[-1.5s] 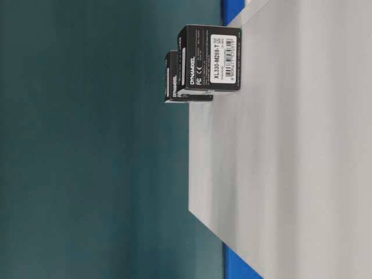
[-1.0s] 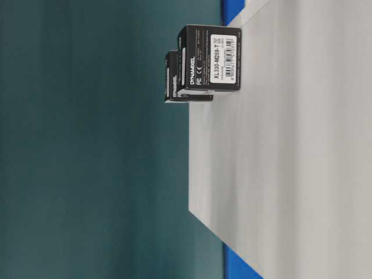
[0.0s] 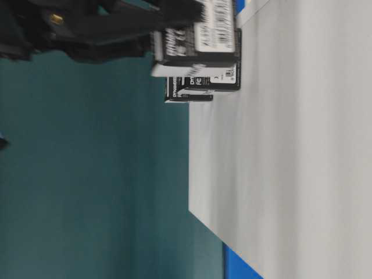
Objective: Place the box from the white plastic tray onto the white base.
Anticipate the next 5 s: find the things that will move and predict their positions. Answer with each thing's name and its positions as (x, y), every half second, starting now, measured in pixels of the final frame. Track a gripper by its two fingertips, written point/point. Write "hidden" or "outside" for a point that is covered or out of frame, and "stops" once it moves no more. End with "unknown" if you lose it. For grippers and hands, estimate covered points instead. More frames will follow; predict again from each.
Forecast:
black Dynamixel box: (196, 34) (227, 40) (239, 40) (239, 40) (239, 34) stops
black robot gripper: (203, 12)/(189, 36) (239, 30)/(214, 49) (253, 30)/(224, 48) (253, 29)/(224, 48) (254, 21)/(224, 42) (254, 20)/(224, 41) (260, 16)/(221, 42) (267, 18)/(216, 45) (167, 41)/(149, 60) outside outside

